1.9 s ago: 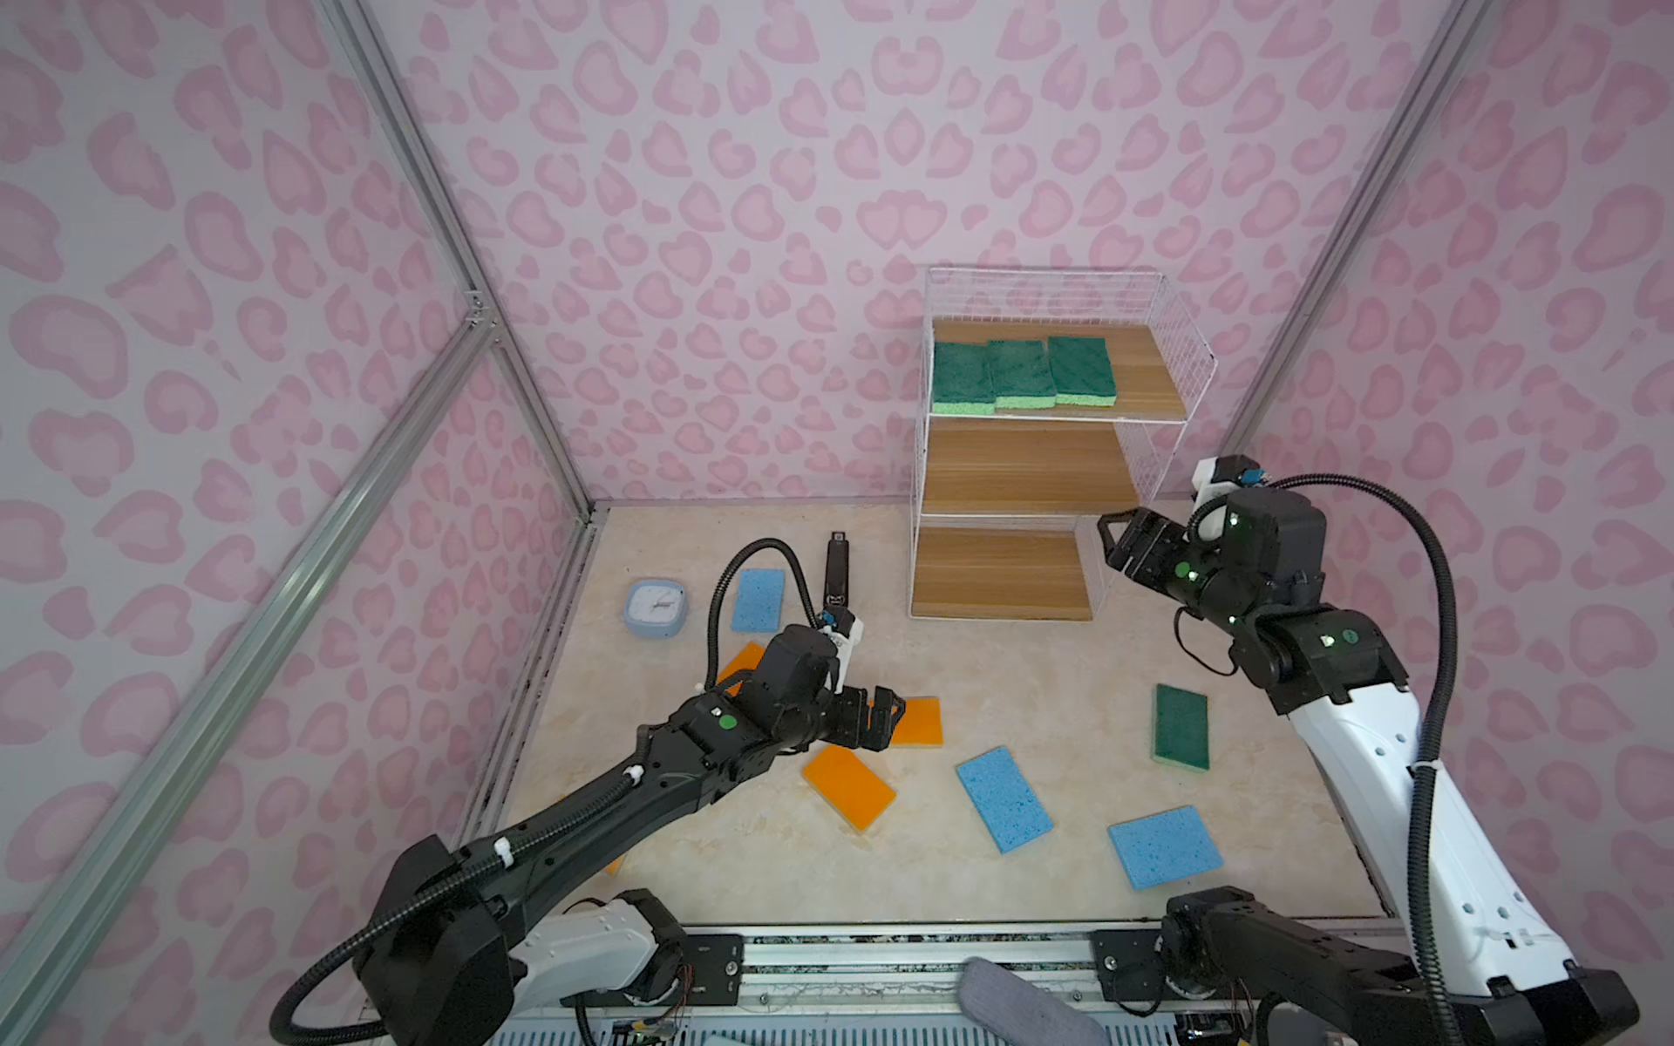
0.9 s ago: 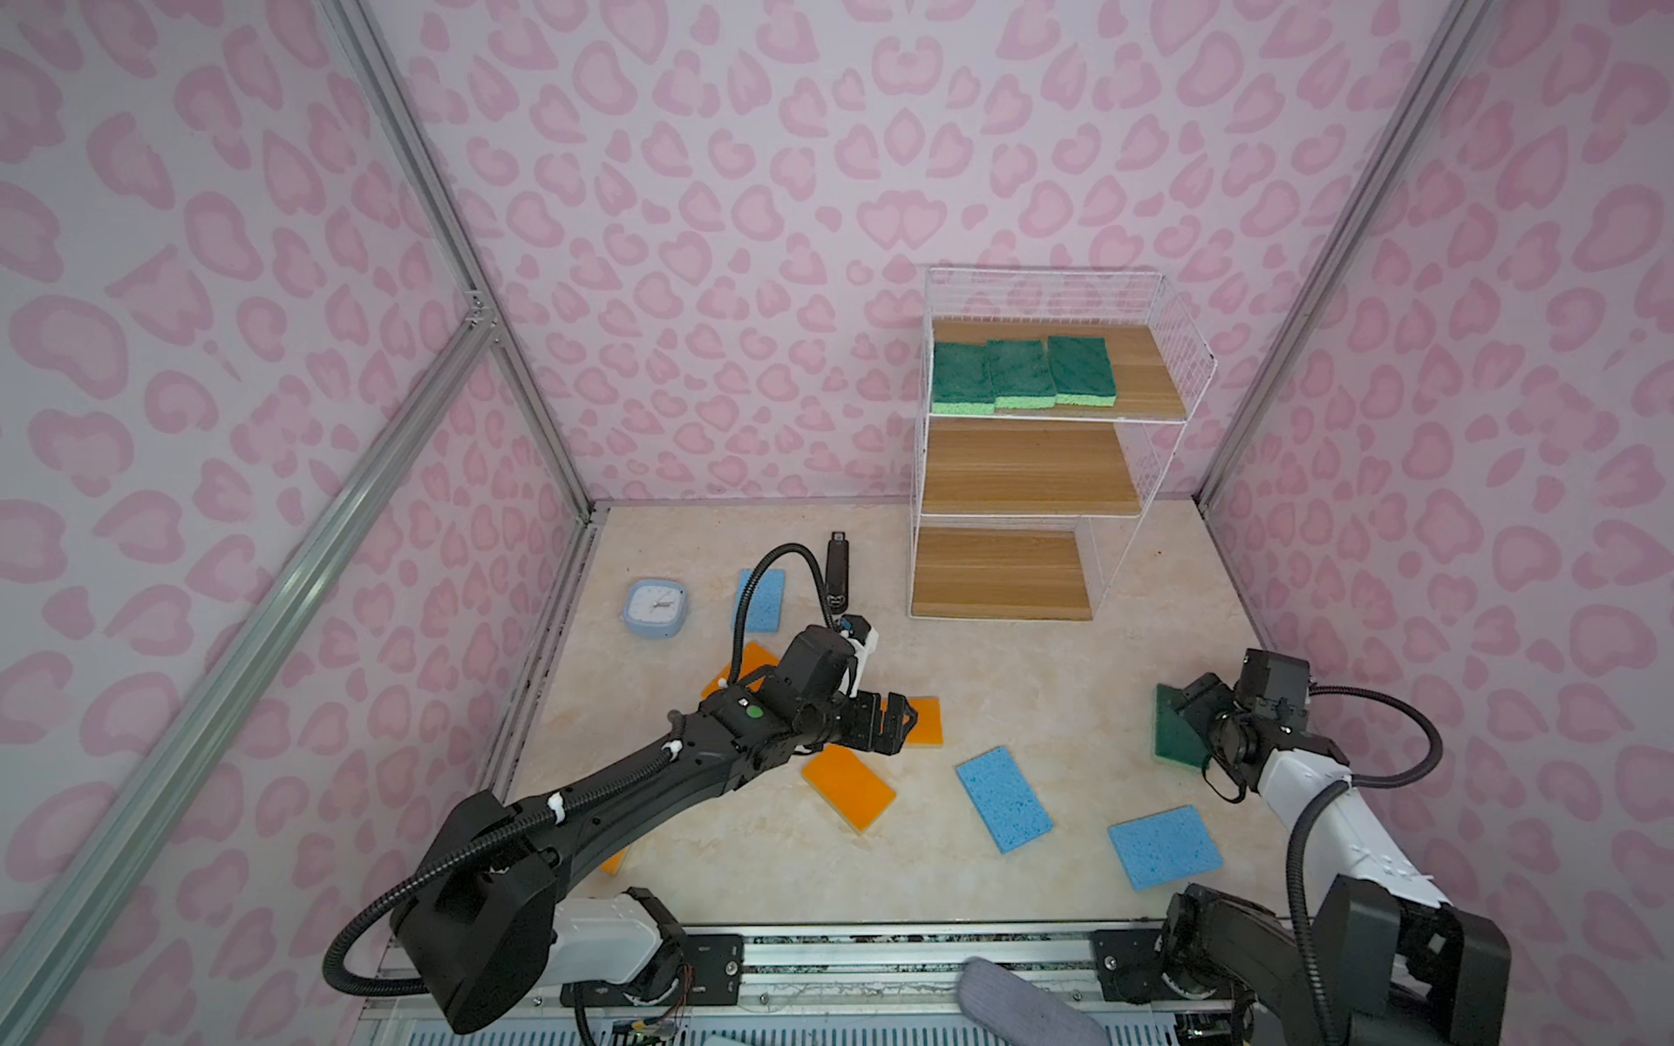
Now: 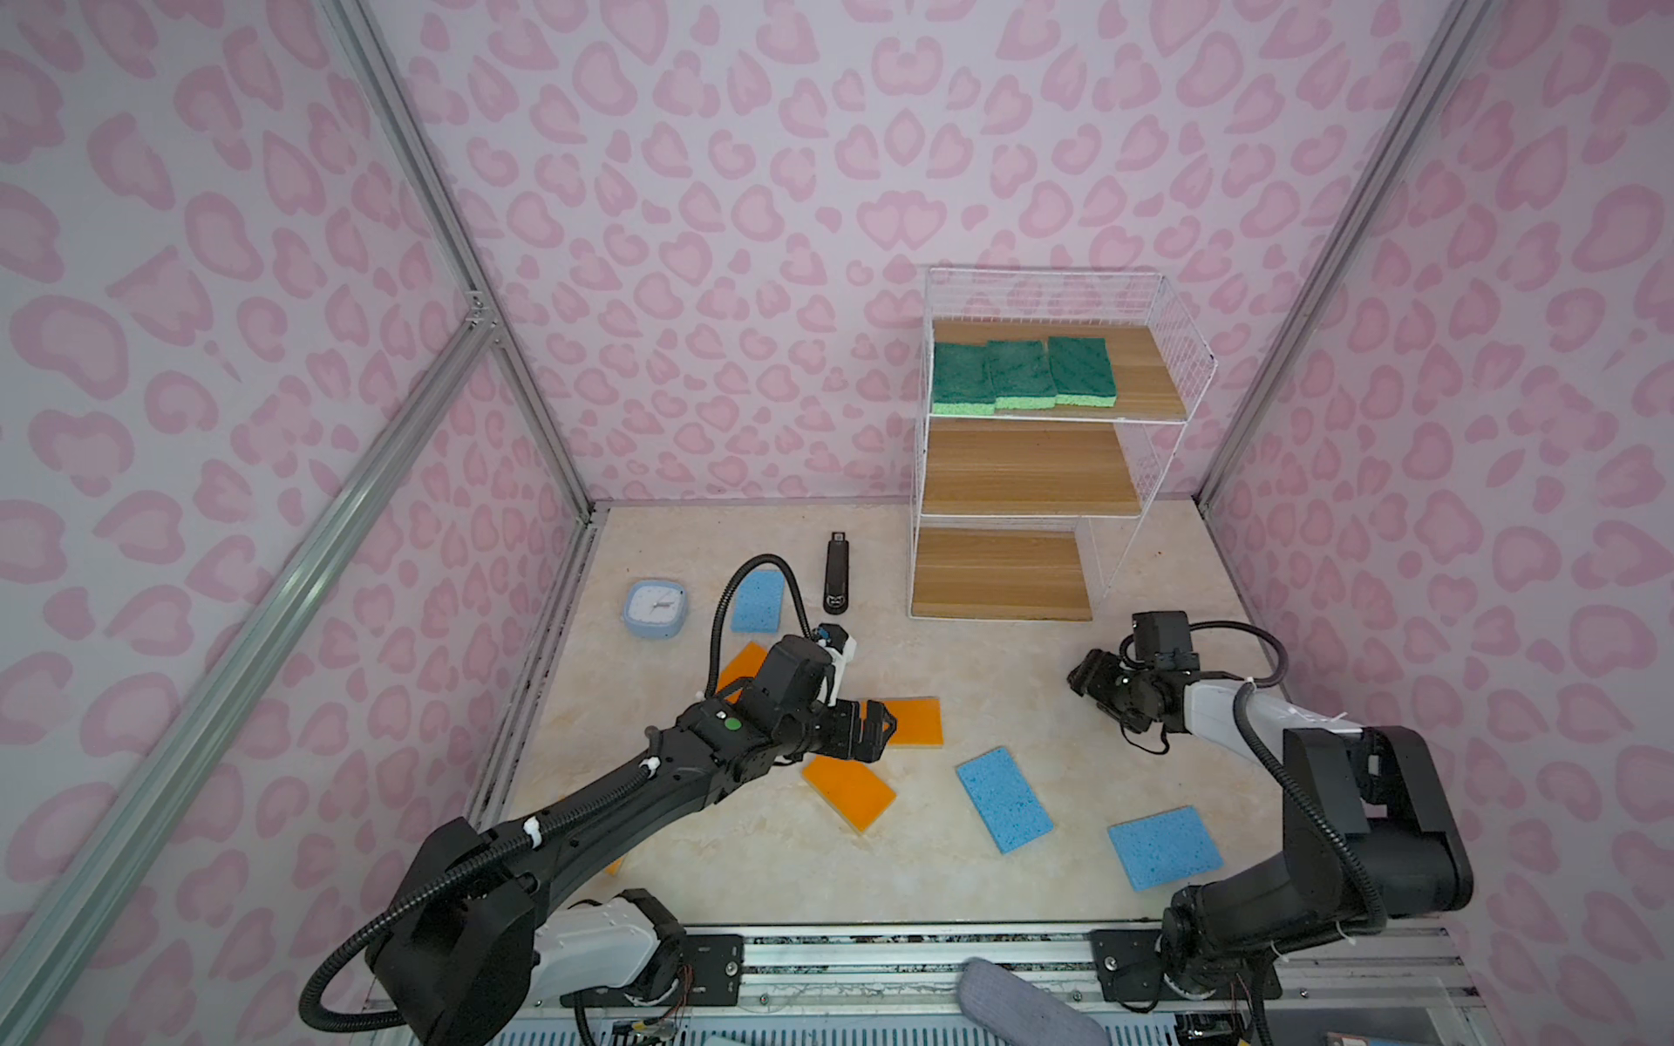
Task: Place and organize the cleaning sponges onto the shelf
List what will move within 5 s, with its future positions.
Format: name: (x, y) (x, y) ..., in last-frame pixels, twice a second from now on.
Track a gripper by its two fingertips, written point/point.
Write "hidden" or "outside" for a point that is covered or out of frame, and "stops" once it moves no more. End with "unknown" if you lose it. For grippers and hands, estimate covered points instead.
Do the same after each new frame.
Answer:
green sponge: hidden hidden (1126, 677) (1127, 676) (1126, 669) (1080, 655) (1013, 638) (977, 615) (950, 608) (936, 609) (929, 613)
robot's left gripper: (836, 713)/(895, 725) (829, 715)/(889, 727) (831, 715)/(890, 726) (824, 716)/(883, 726) (823, 713)/(883, 724) (828, 715)/(887, 723) (856, 692)/(909, 695) (893, 638)/(940, 638) (923, 615)/(961, 613) (926, 602)/(936, 601) (926, 607)/(931, 607)
robot's right gripper: (1071, 679)/(1106, 704) (1080, 667)/(1113, 690) (1153, 675)/(1180, 709) (1153, 691)/(1168, 710) (1157, 695)/(1158, 697) (1137, 691)/(1138, 692) (1052, 666)/(1053, 667) (1011, 641)/(1011, 642) (984, 631)/(984, 632) (973, 622)/(977, 633) (993, 597)/(1007, 616)

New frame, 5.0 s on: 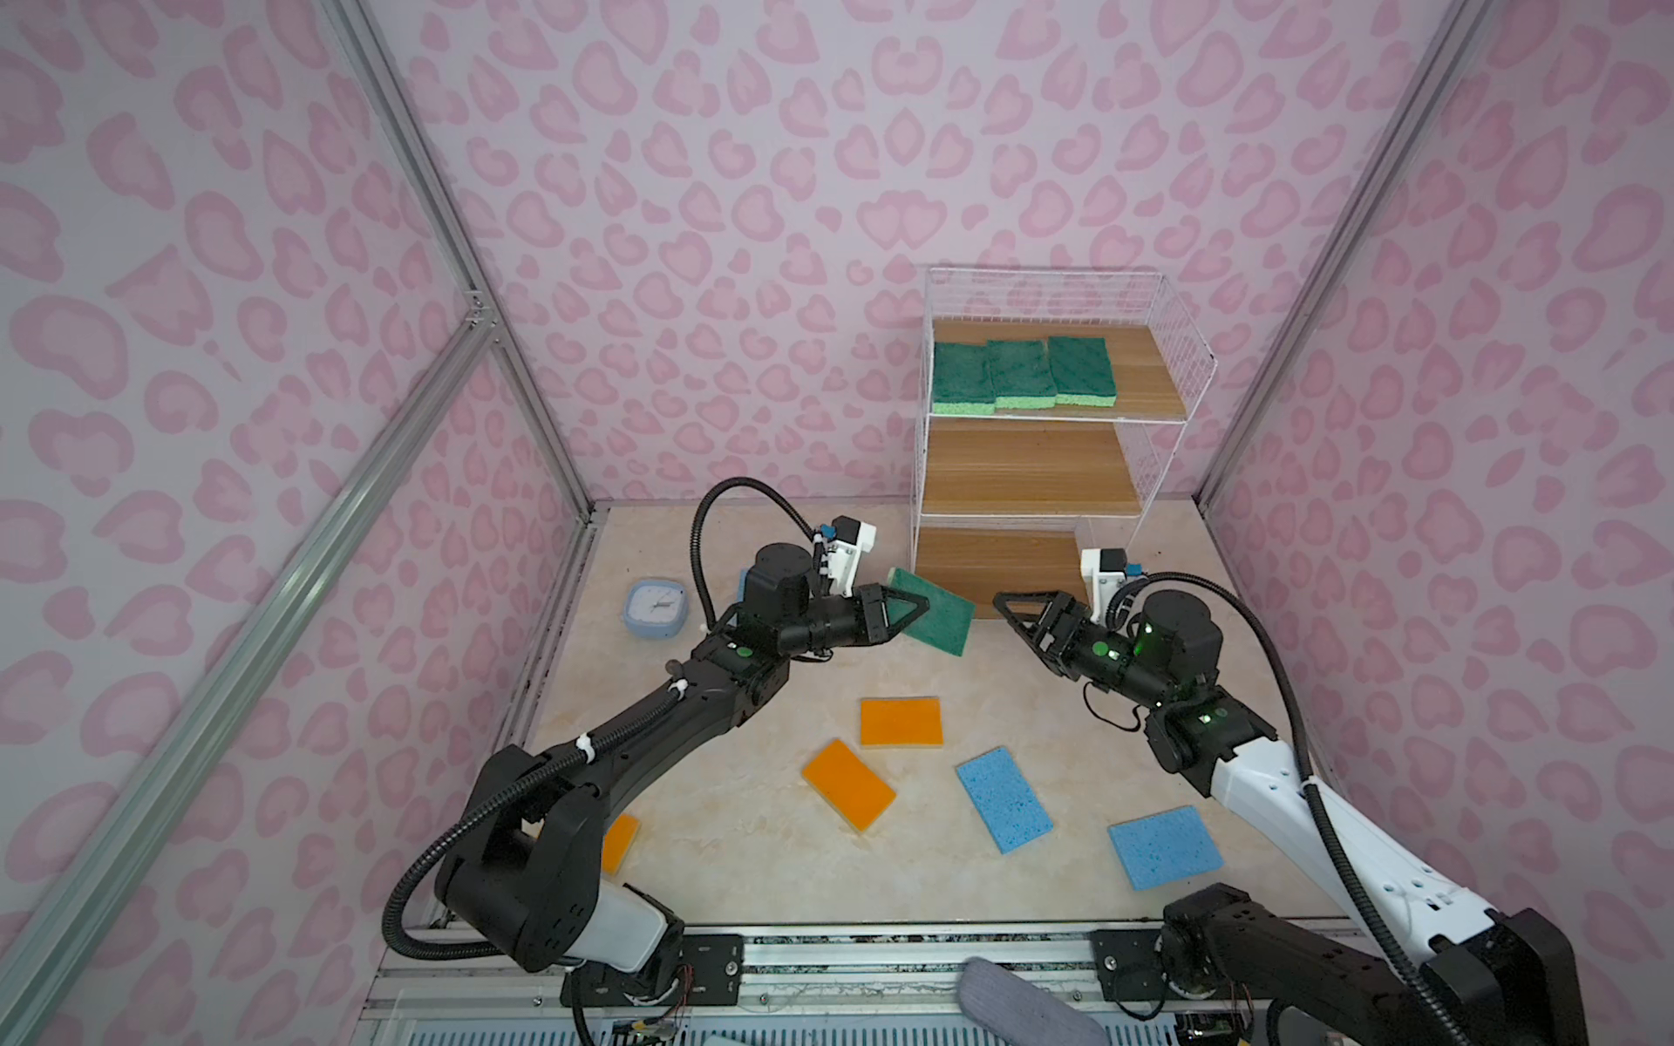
green sponge: (929, 612) (936, 635) (929, 622) (983, 564) (1038, 505) (1079, 453) (1111, 407) (1143, 361) (1150, 346) stops
robot's left gripper: (924, 605)/(929, 605) (929, 627)/(933, 627) (927, 615)/(930, 615) (917, 608)/(934, 608) (839, 599)/(889, 600) (822, 642)/(875, 641) (824, 675)/(878, 676) stops
robot's right gripper: (995, 599)/(1009, 618) (969, 603)/(975, 608) (960, 618)/(966, 622) (967, 616)/(967, 617) (1056, 550)/(1057, 551) (1190, 427)/(1192, 428) (1236, 359)/(1238, 360) (1199, 351)/(1201, 352) (1186, 370)/(1187, 371) stops

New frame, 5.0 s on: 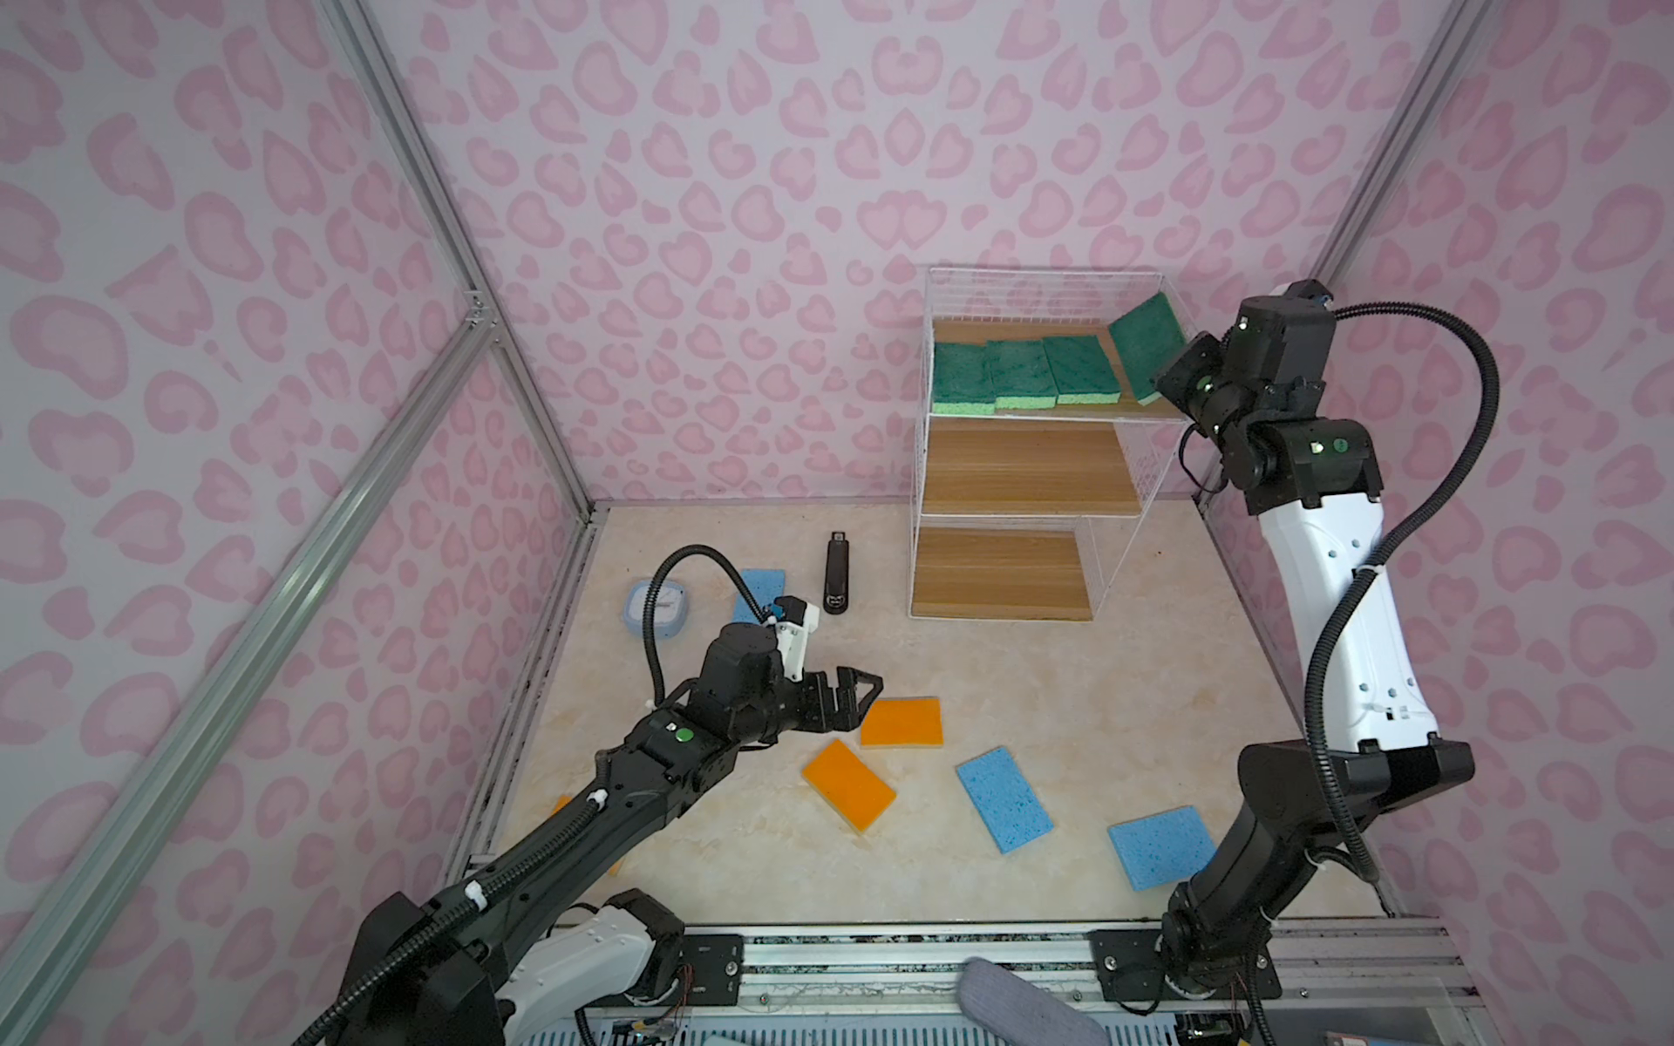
orange sponge: (847, 784) (847, 784) (847, 784) (847, 784) (847, 784) (847, 784) (847, 784) (847, 784) (849, 778) (855, 753) (863, 714)
robot's left gripper: (827, 681)/(881, 684) (826, 680)/(881, 683) (825, 681)/(880, 684) (824, 682)/(880, 685) (822, 682)/(878, 684) (798, 705)/(845, 701) (785, 765)/(822, 759) (793, 773)/(822, 767) (812, 769)/(814, 768) (817, 733)/(819, 732) (826, 691)/(827, 691)
robot's right gripper: (1188, 359)/(1190, 360) (1170, 365)/(1174, 368) (1151, 350)/(1183, 379) (1152, 359)/(1198, 398) (1176, 386)/(1213, 424) (1131, 507)/(1163, 536) (1062, 605)/(1090, 629) (1056, 621)/(1083, 644) (1049, 628)/(1077, 651) (1015, 646)/(1045, 666) (911, 695)/(933, 700)

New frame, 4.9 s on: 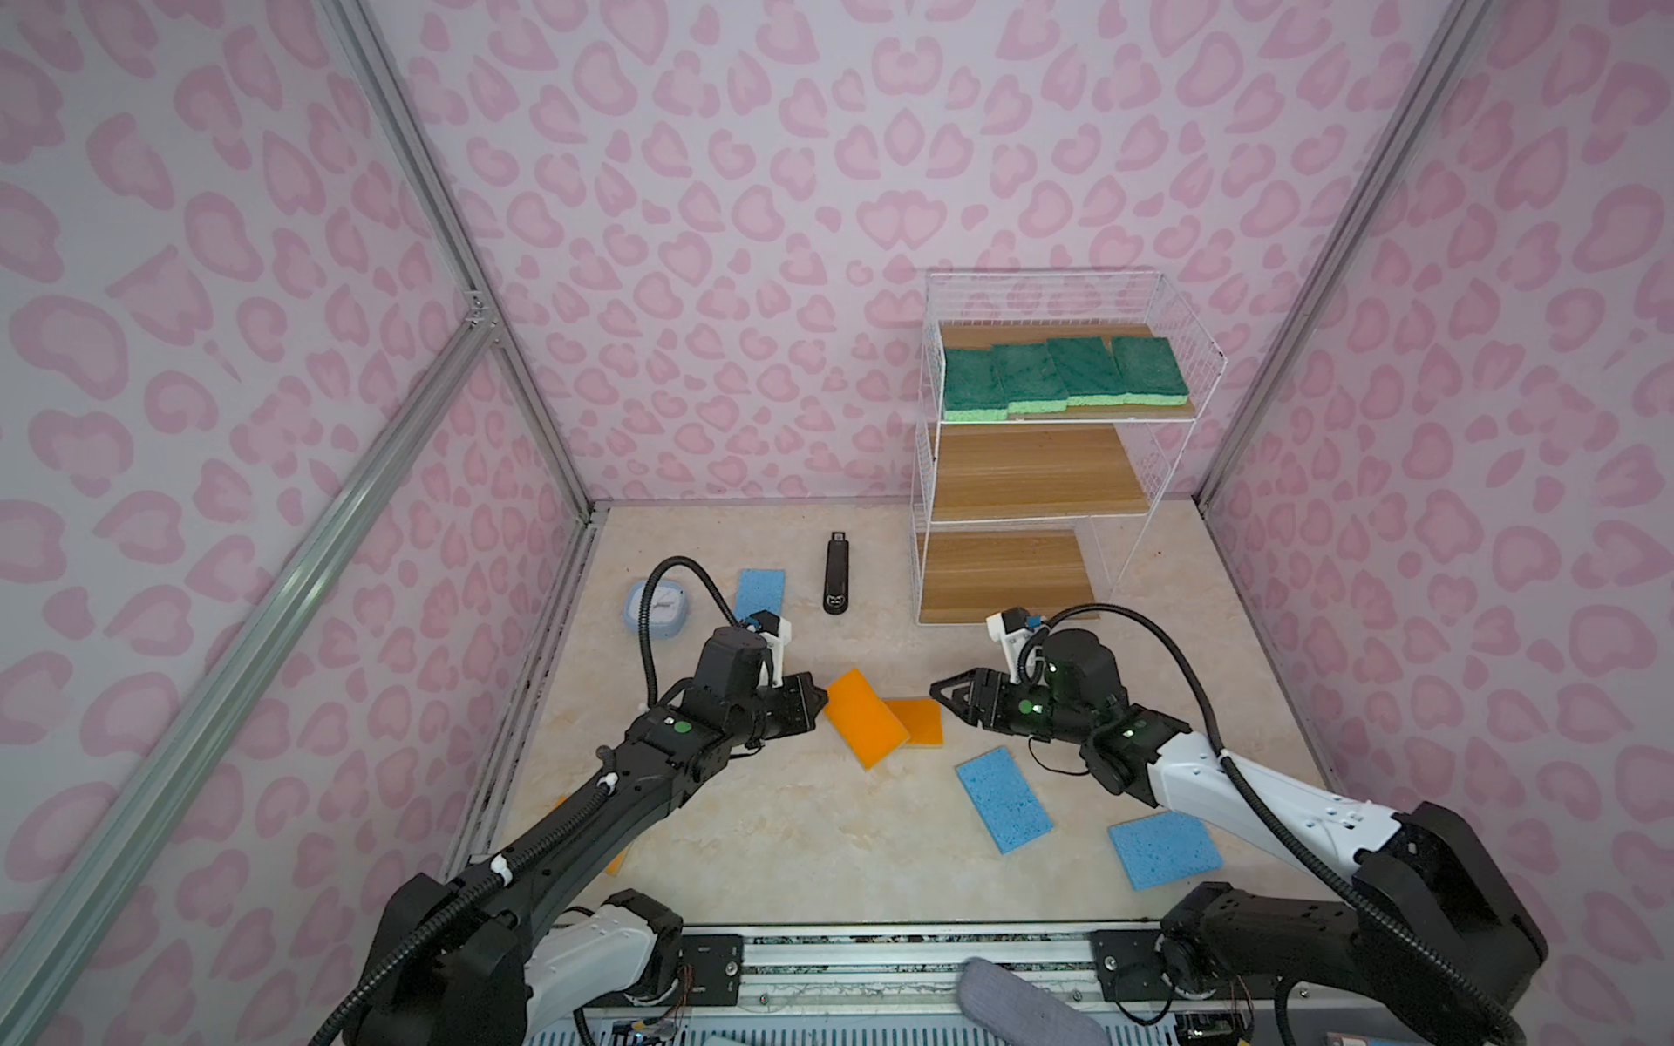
orange sponge: (863, 719) (863, 696) (863, 693) (890, 670) (970, 599) (1004, 541) (991, 494) (979, 490) (967, 485) stops
robot's left gripper: (824, 697)/(826, 697) (824, 677)/(825, 677) (822, 675)/(823, 675) (805, 680)/(837, 668) (779, 708)/(831, 693) (778, 731)/(832, 717) (781, 736)/(835, 723) (778, 741)/(833, 730) (779, 740)/(833, 729) (778, 740)/(833, 729) (796, 747)/(843, 740)
robot's right gripper: (934, 688)/(954, 694) (885, 701)/(900, 703) (889, 699)/(894, 700) (908, 682)/(910, 683) (999, 616)/(1001, 617) (1033, 555)/(1034, 556) (1016, 508)/(1017, 510) (985, 483)/(987, 486) (969, 481)/(972, 486) (967, 472)/(984, 495) (989, 485)/(1011, 509)

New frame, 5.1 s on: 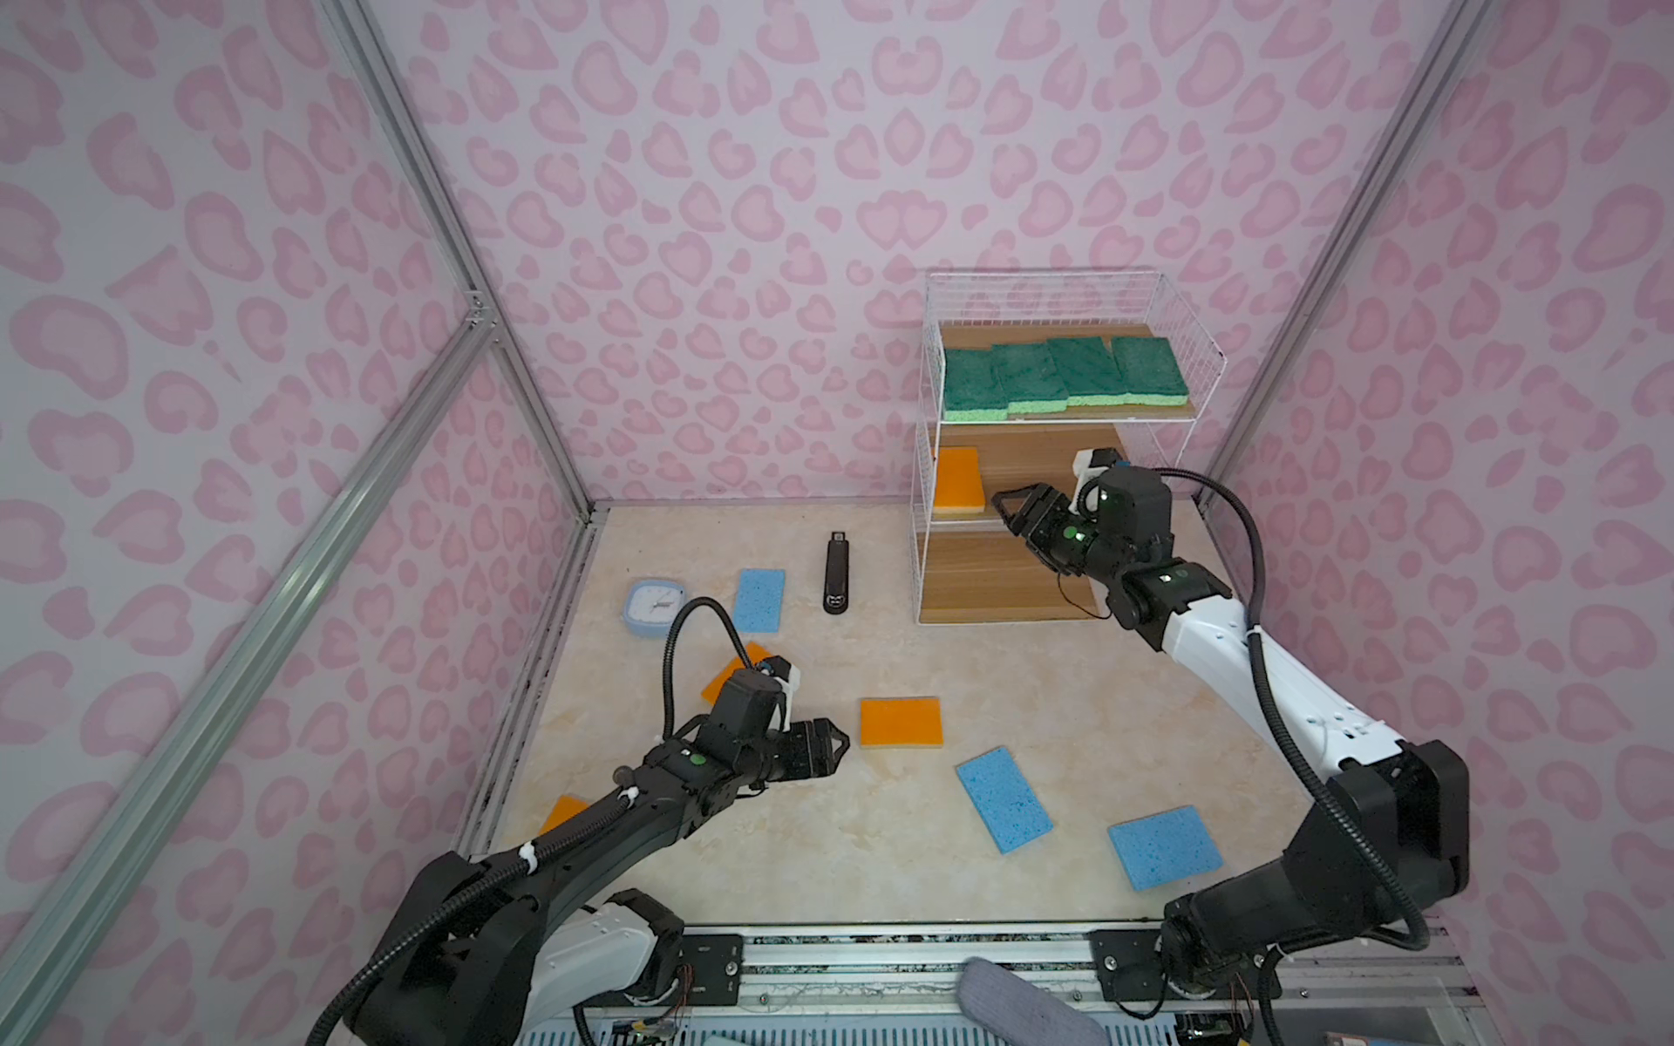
orange sponge: (900, 722) (900, 722) (900, 722) (905, 722) (902, 688) (897, 688) (892, 684) (889, 681) (915, 656) (981, 597) (1046, 537)
robot's left gripper: (804, 748)/(848, 742) (835, 739)/(870, 735) (856, 733)/(882, 729) (873, 732)/(875, 732) (867, 698)/(869, 698) (858, 697)/(860, 697) (852, 694)/(853, 694) (850, 693)/(852, 693) (812, 696)/(860, 687) (787, 706)/(839, 695) (781, 714)/(834, 703)
robot's right gripper: (994, 495)/(1017, 518) (1025, 555)/(1050, 574) (1050, 600)/(1077, 618) (1042, 622)/(1069, 639) (994, 653)/(1021, 664) (932, 657)/(949, 659) (921, 657)/(938, 659) (923, 661)/(927, 661) (933, 649)/(934, 649) (1041, 615)/(1041, 616) (1101, 557)/(1101, 558)

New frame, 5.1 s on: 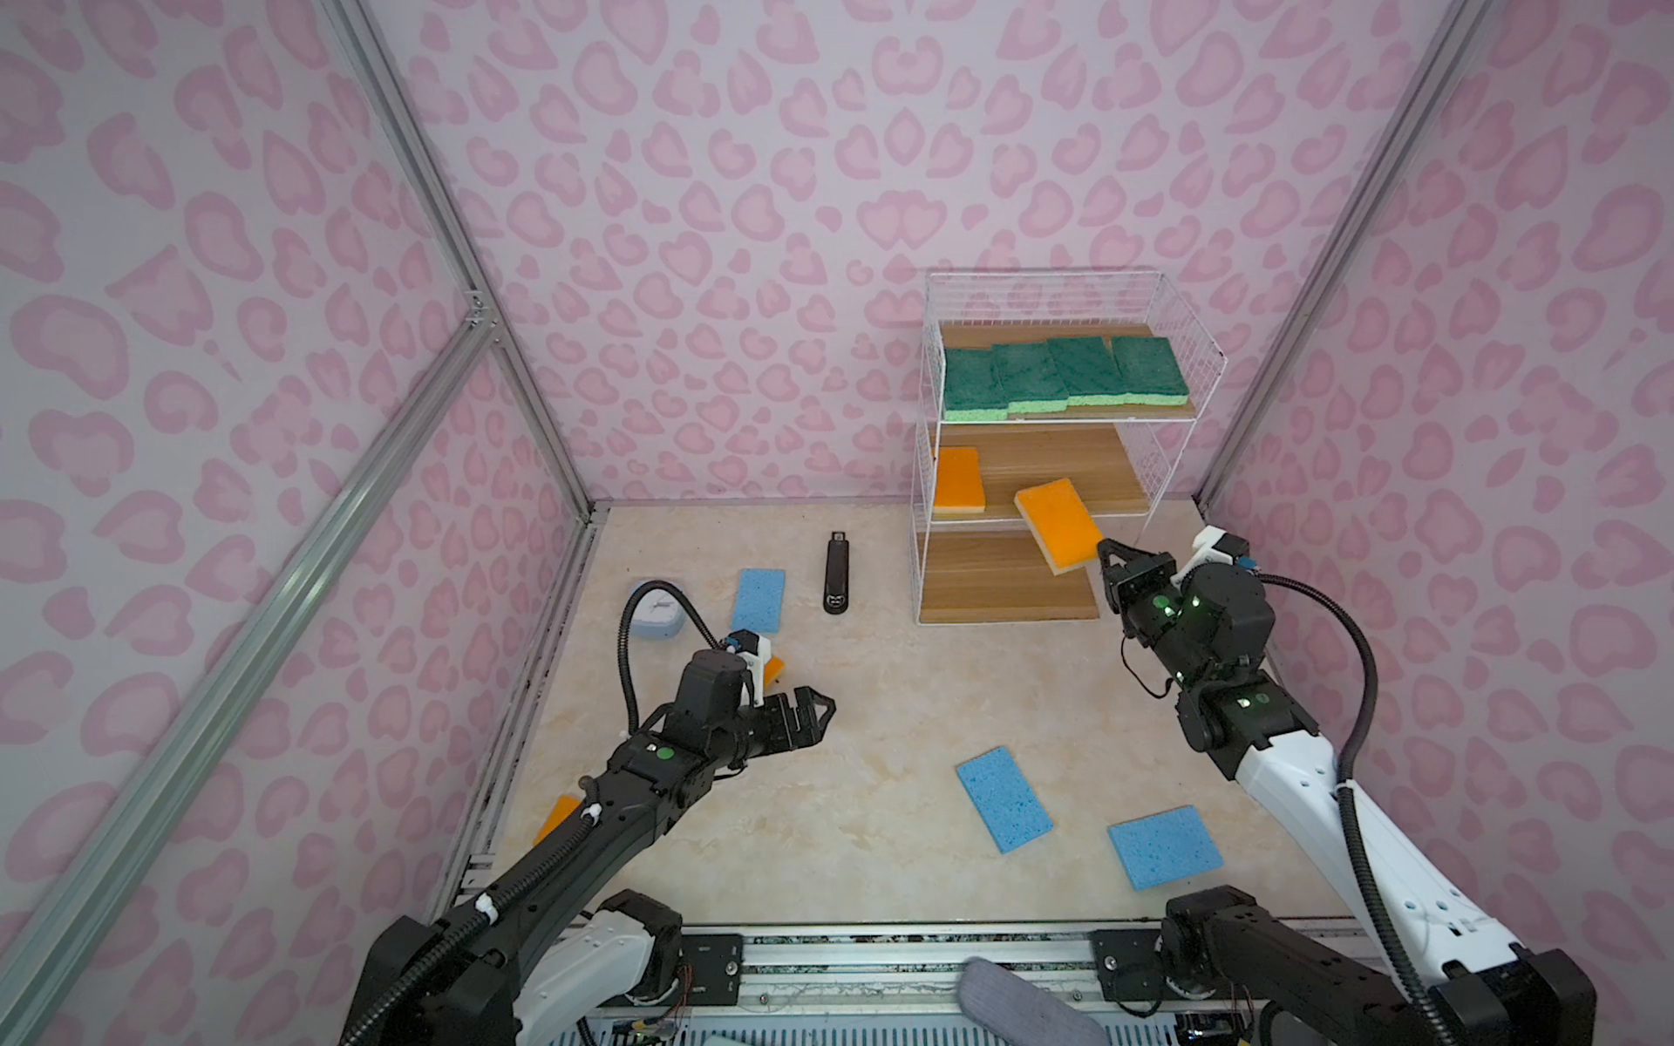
orange sponge: (1059, 526) (1042, 503) (1025, 481) (1012, 471) stops
robot's left gripper: (780, 717)/(833, 706) (778, 722)/(831, 712) (778, 724)/(830, 713) (777, 722)/(830, 712) (775, 721)/(828, 711) (775, 718)/(828, 707) (737, 720)/(791, 696) (699, 694)/(751, 658) (694, 694)/(727, 668) (701, 695)/(723, 678) (715, 685)/(717, 684)
robot's right gripper: (1103, 544)/(1103, 545) (1077, 498)/(1077, 499) (1060, 486)/(1060, 487) (1040, 482)/(1040, 483) (1033, 488)/(1038, 499) (1029, 466)/(1050, 500) (1043, 511)/(1074, 541) (1041, 567)/(1071, 590) (1067, 599)/(1096, 620) stops

